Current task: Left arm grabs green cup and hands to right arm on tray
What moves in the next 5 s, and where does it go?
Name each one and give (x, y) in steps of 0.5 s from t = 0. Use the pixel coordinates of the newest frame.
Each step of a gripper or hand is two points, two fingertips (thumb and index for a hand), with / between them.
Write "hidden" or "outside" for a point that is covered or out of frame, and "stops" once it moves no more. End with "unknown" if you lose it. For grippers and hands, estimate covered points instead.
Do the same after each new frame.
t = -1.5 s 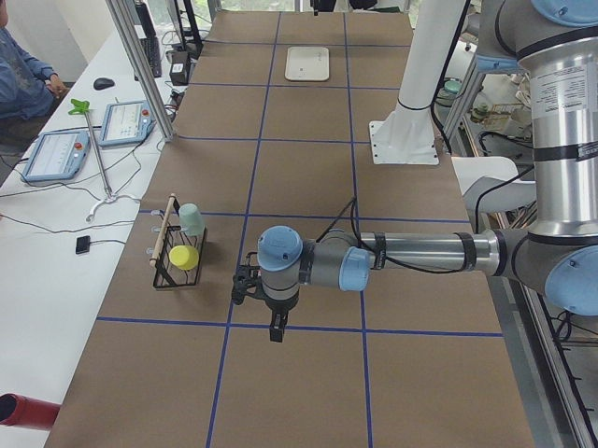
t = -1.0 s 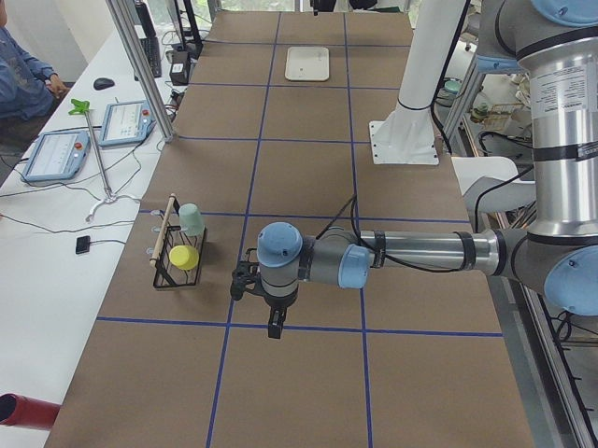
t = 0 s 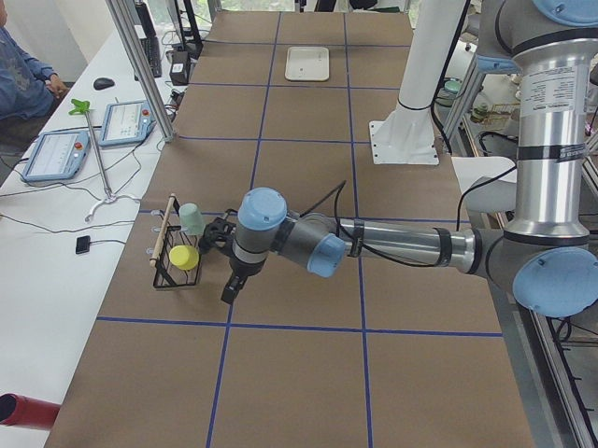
pale green cup: (192, 219) (192, 219) (192, 219) (192, 219) (192, 219) (192, 219) (192, 219) (192, 219) (195, 204) (199, 186) (203, 176)
left gripper: (226, 302)/(229, 297) (205, 265)/(208, 259) (185, 228)/(187, 221) (178, 207)/(181, 200) (180, 209)/(184, 202) (178, 218)/(182, 211) (179, 218)/(183, 212) (180, 219)/(184, 214) (184, 204)/(188, 199) (187, 186)/(193, 181) (193, 175)/(198, 170)
right gripper: (301, 12)/(303, 11) (291, 13)/(293, 12) (281, 14)/(283, 12) stops
human hand on the left: (61, 91)/(63, 96) (55, 102)/(57, 107) (50, 113)/(51, 119) (48, 119)/(49, 124) (48, 119)/(49, 124) (48, 119)/(49, 124) (48, 119)/(49, 124) (48, 119)/(49, 124) (48, 119)/(49, 124) (48, 119)/(49, 124) (49, 91)/(54, 100)

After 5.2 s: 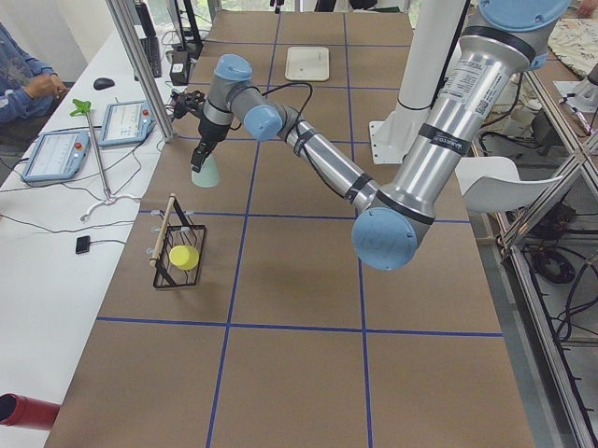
pale green cup: (206, 171) (219, 139) hidden hidden hidden hidden hidden hidden hidden hidden hidden
left gripper: (195, 171)/(200, 165) (212, 144)/(216, 136) (244, 110)/(248, 104) (277, 75)/(282, 71) (292, 59)/(297, 56) (302, 47)/(308, 46) (307, 45)/(312, 43) (308, 44)/(314, 42) (309, 43)/(316, 41) stops
right gripper: (277, 14)/(278, 12) (272, 23)/(276, 21) (281, 32)/(285, 29) (291, 40)/(296, 37) (299, 40)/(304, 37) (305, 39)/(311, 37) (308, 39)/(314, 37) stops
human hand on the left: (50, 77)/(57, 88) (18, 41)/(24, 45) (14, 34)/(19, 38) (13, 31)/(18, 34) outside outside outside outside outside outside outside

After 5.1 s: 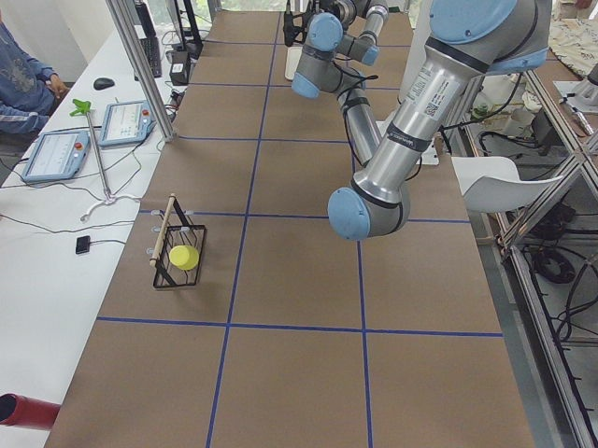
pale green cup: hidden hidden hidden (275, 59) (277, 51) (280, 40) (286, 31) (291, 26) (295, 23) (296, 33) (299, 45)
left gripper: (309, 41)/(319, 39) (309, 41)/(319, 39) (302, 52)/(311, 51) (295, 65)/(303, 63) (278, 107)/(285, 105) (258, 161)/(263, 159) (245, 209)/(249, 206) (248, 267)/(250, 261) (253, 310)/(253, 301) (259, 311)/(259, 303) (259, 311)/(259, 303)
right gripper: (311, 39)/(316, 37) (309, 39)/(314, 37) (296, 48)/(299, 45) (280, 58)/(283, 53) (277, 54)/(280, 49) (279, 43)/(282, 38) (286, 36)/(288, 30) (291, 29)/(293, 24) (296, 26)/(297, 22) (297, 37)/(298, 32) (300, 48)/(301, 44)

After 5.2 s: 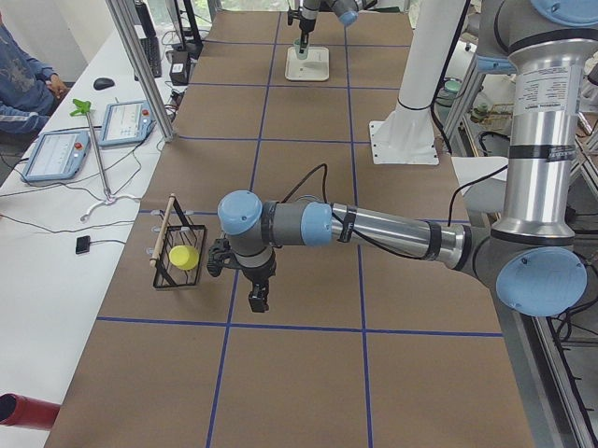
left gripper: (259, 312)/(259, 303) (258, 312)/(258, 303) (262, 318)/(262, 309) (266, 325)/(267, 316) (270, 331)/(271, 323) stops
human hand on the left: outside outside outside outside outside outside outside (56, 104)/(59, 109) (60, 89)/(64, 94) (64, 79)/(68, 84) (67, 84)/(71, 90)
human hand on the right: (59, 86)/(66, 91) (59, 86)/(66, 91) (59, 86)/(66, 91) (59, 86)/(66, 91) (59, 86)/(66, 91) (58, 86)/(66, 91) (58, 86)/(66, 91) (58, 85)/(65, 91) (68, 80)/(73, 85) (77, 77)/(79, 80) outside

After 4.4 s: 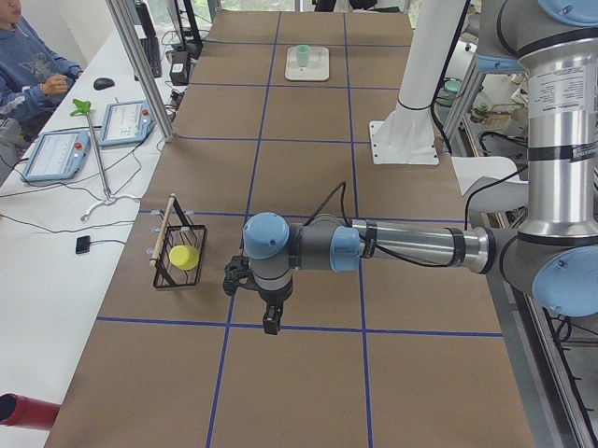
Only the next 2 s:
human hand on the left: (64, 77)/(67, 83) (67, 83)/(70, 89) (70, 89)/(73, 95) (72, 93)/(76, 99) (72, 93)/(77, 99)

